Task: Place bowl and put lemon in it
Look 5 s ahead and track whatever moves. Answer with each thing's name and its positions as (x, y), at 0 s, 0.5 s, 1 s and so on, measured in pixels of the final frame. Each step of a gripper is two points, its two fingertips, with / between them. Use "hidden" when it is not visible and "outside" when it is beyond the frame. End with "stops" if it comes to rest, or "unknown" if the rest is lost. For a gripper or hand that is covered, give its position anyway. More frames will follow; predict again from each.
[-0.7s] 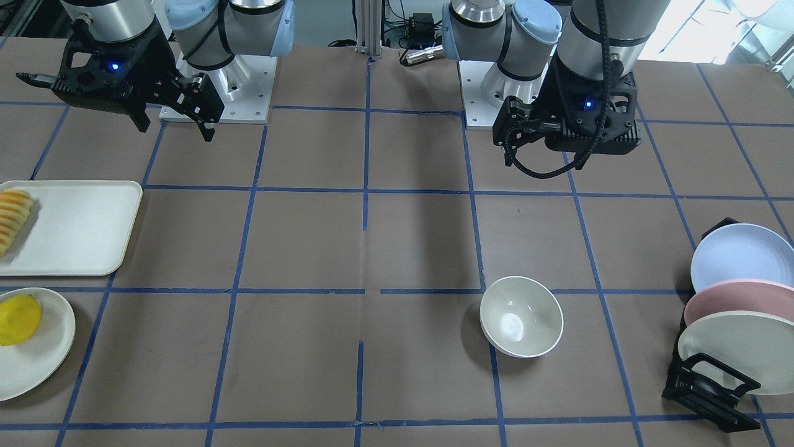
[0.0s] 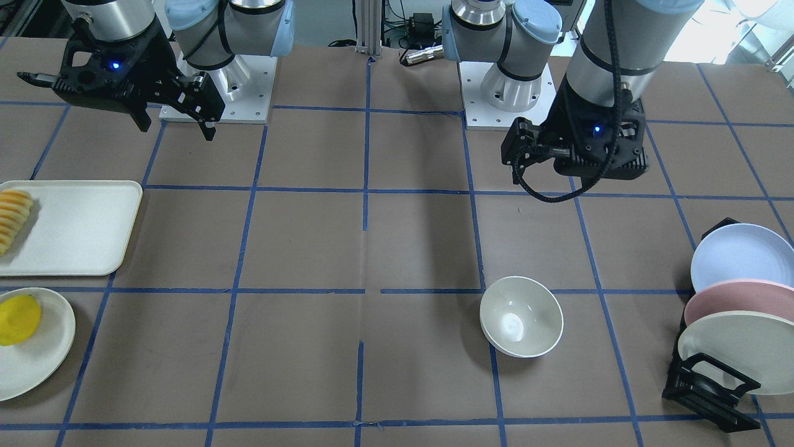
white bowl: (521, 317) (521, 317) (521, 317) (520, 317) (515, 320) (510, 323) (446, 305) (379, 285) (374, 282) (370, 279) (367, 277)
yellow lemon: (16, 319) (16, 319) (16, 319) (16, 319) (16, 319) (16, 319) (16, 319) (18, 316) (33, 298) (47, 280) (97, 267)
robot's left gripper: (580, 185)/(519, 182) (587, 280)/(531, 276) (585, 317)/(535, 312) (570, 322)/(526, 318) (549, 327)/(532, 326) (543, 329)/(543, 329) (499, 316)/(499, 316) (409, 288)/(409, 288) (394, 280)/(394, 280) (408, 283)/(403, 283) (445, 271)/(400, 273)
robot's right gripper: (212, 139)/(153, 131) (211, 141)/(152, 133) (175, 171)/(115, 158) (81, 216)/(16, 206) (23, 263)/outside (33, 283)/outside (31, 304)/outside (45, 319)/outside (34, 320)/outside (40, 292)/(5, 292) (123, 267)/(86, 261)

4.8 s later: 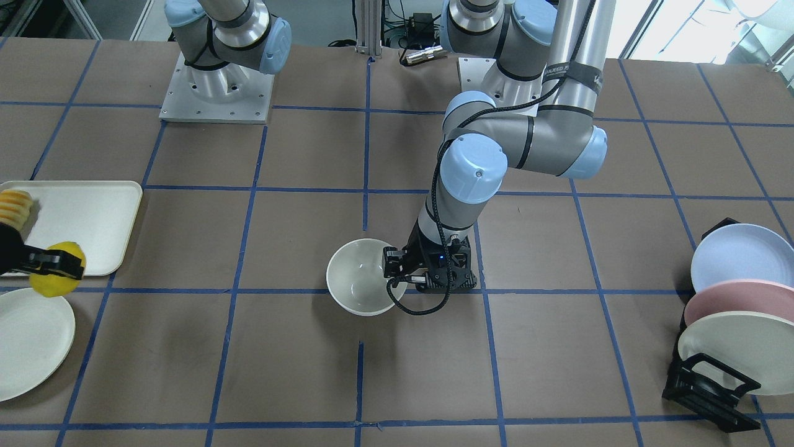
yellow lemon: (56, 269) (155, 263) (255, 257) (318, 260) (348, 269) (368, 276) stops
robot's left gripper: (425, 282)/(398, 283) (482, 242)/(431, 241) (545, 187)/(487, 180) (572, 180)/(513, 175) (573, 166)/(513, 160) stops
robot's right gripper: (80, 276)/(44, 273) (195, 256)/(159, 248) (293, 249)/(257, 245) (344, 259)/(311, 259) (377, 268)/(346, 271) (383, 269)/(353, 272) (388, 272)/(346, 277) (365, 258)/(315, 260) (301, 239)/(246, 236) (278, 204)/(219, 200) (251, 194)/(189, 190)

